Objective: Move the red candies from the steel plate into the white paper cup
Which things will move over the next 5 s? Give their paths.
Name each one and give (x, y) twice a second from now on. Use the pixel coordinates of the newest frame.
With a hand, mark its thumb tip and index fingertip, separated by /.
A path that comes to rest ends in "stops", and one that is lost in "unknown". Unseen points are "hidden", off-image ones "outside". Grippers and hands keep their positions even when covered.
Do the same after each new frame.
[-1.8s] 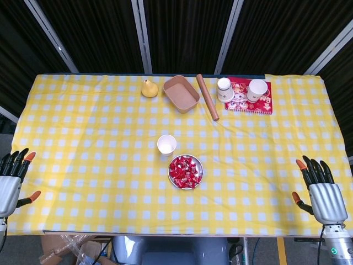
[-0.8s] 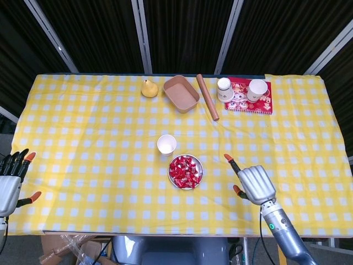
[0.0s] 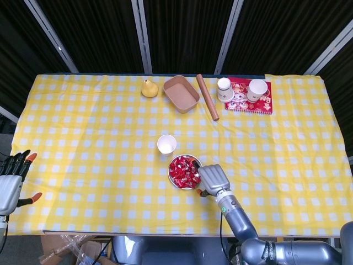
red wrapped candy: (175, 173) (175, 173) (175, 173) (175, 173) (174, 171) (173, 169) (173, 170) (171, 169) (167, 162) (159, 151) (153, 146)
red wrapped candy: (180, 176) (180, 176) (180, 176) (180, 176) (179, 176) (178, 176) (178, 175) (178, 174) (174, 167) (166, 156) (160, 151)
right hand: (197, 190)/(190, 159) (191, 188)/(185, 159) (188, 186)/(182, 160) (185, 186)/(181, 163) (184, 184)/(181, 165) (183, 181)/(180, 167) (182, 179)/(179, 169) (180, 175)/(177, 168) (176, 166)/(173, 159) (168, 156)/(167, 148) (162, 150)/(160, 142)

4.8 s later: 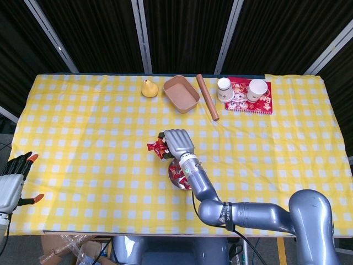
red wrapped candy: (153, 146) (154, 145) (154, 145) (152, 145) (150, 157) (148, 162) stops
red wrapped candy: (159, 151) (161, 150) (161, 150) (160, 147) (162, 144) (162, 145) (161, 146) (165, 147) hidden (165, 147) (165, 147)
right hand: (162, 151)/(160, 143) (163, 149)/(161, 141) (163, 150)/(161, 142) (162, 147)/(160, 139) (162, 147)/(160, 138) (161, 148)/(158, 135) (161, 149)/(157, 128) (160, 149)/(156, 127) (154, 162)/(147, 140) (156, 170)/(150, 154) (155, 171)/(150, 157)

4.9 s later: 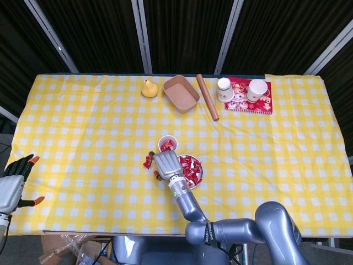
red wrapped candy: (148, 162) (148, 162) (147, 162) (147, 163) (146, 164) (146, 165) (147, 167) (147, 168) (152, 160) (166, 142) (170, 141)
right hand: (155, 172)/(150, 157) (154, 171)/(149, 158) (153, 171)/(149, 158) (153, 171)/(149, 159) (152, 172)/(148, 160) (151, 172)/(148, 160) (151, 171)/(149, 164) (151, 171)/(149, 166) (157, 162)/(155, 158) (170, 143)/(169, 140) (174, 142)/(173, 138)

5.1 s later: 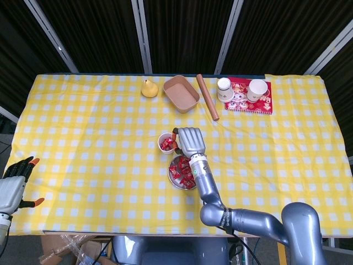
red wrapped candy: (189, 174) (189, 174) (189, 174) (189, 174) (189, 174) (189, 174) (189, 173) (187, 175) (185, 173) (180, 167) (172, 153)
right hand: (174, 143)/(174, 139) (173, 145)/(170, 134) (187, 163)/(182, 146) (204, 179)/(197, 152) (201, 182)/(196, 158) (196, 183)/(191, 161) (194, 182)/(190, 165) (191, 179)/(188, 171) (187, 174)/(186, 168) (183, 168)/(181, 162) (174, 154)/(173, 149)

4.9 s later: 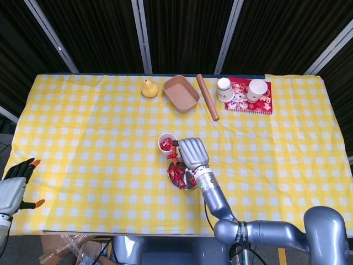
red wrapped candy: (173, 156) (169, 145) stops
right hand: (174, 157)/(174, 151) (171, 146)/(170, 139) (171, 147)/(169, 137) (176, 159)/(171, 146) (190, 178)/(185, 165) (198, 177)/(195, 163) (198, 176)/(196, 163) (197, 176)/(194, 165) (196, 176)/(193, 167) (195, 176)/(193, 170) (193, 176)/(192, 171)

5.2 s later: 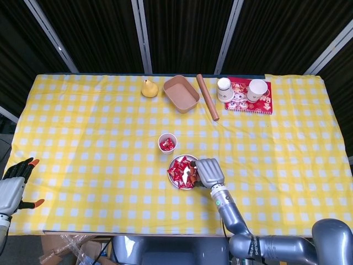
red wrapped candy: (194, 172) (188, 156) (175, 146) (167, 144) (165, 144) (168, 142) stops
right hand: (192, 176)/(191, 171) (184, 160)/(184, 155) (172, 150)/(171, 145) (166, 149)/(164, 141) (168, 155)/(165, 143) (186, 175)/(182, 159) (192, 180)/(188, 165) (188, 181)/(183, 165) (184, 181)/(179, 165) (181, 181)/(176, 164) (182, 183)/(177, 167)

